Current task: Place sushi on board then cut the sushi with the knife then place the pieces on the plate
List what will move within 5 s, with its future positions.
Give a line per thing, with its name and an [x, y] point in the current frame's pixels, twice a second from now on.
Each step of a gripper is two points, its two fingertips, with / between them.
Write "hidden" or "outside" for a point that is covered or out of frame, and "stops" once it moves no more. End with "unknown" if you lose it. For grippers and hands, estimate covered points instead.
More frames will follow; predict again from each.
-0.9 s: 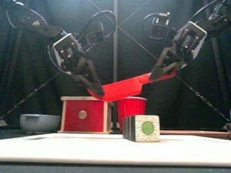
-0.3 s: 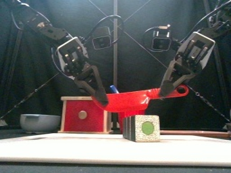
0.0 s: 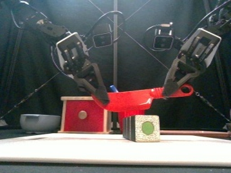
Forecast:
red plastic knife: [139, 99] [143, 103] [143, 106] [144, 112] [145, 122] [144, 123] [144, 104] [146, 100] [147, 102] [148, 104] [148, 115]
robot's left gripper: [101, 91]/[101, 88] [104, 95]/[104, 93] [105, 98]/[104, 96] [104, 104]/[104, 102] [104, 113]/[103, 112] [105, 113]/[104, 112] [107, 92]/[107, 90] [106, 90]/[106, 87] [105, 94]/[104, 91] [105, 96]/[104, 94] [103, 107]/[102, 105]
robot's right gripper: [166, 88]/[166, 90] [170, 93]/[169, 95] [170, 97]/[169, 99] [173, 107]/[173, 109] [174, 119]/[173, 120] [168, 117]/[168, 118] [167, 94]/[167, 95] [174, 89]/[173, 90] [175, 94]/[174, 95] [175, 96]/[175, 97] [178, 108]/[178, 109]

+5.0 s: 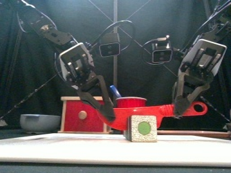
red plastic knife: [148, 116] [148, 107] [149, 99] [149, 91] [150, 95] [152, 98] [153, 102] [154, 110] [155, 115] [157, 117] [168, 107]
toy sushi roll: [141, 129] [141, 129] [142, 129] [142, 129] [142, 129] [142, 129] [142, 129] [142, 129] [143, 129] [145, 129] [146, 129]
robot's left gripper: [103, 108]/[102, 106] [101, 113]/[100, 111] [101, 104]/[100, 102] [104, 83]/[103, 80] [103, 86]/[102, 82] [102, 92]/[101, 88] [102, 92]/[100, 88] [101, 98]/[99, 95] [97, 108]/[96, 106] [95, 106]/[93, 103] [101, 77]/[100, 73]
robot's right gripper: [178, 109]/[178, 110] [182, 115]/[182, 116] [181, 106]/[180, 107] [178, 81]/[177, 83] [185, 84]/[184, 85] [189, 91]/[188, 92] [190, 89]/[189, 91] [192, 95]/[191, 97] [198, 113]/[197, 114] [205, 109]/[204, 110] [200, 76]/[198, 78]

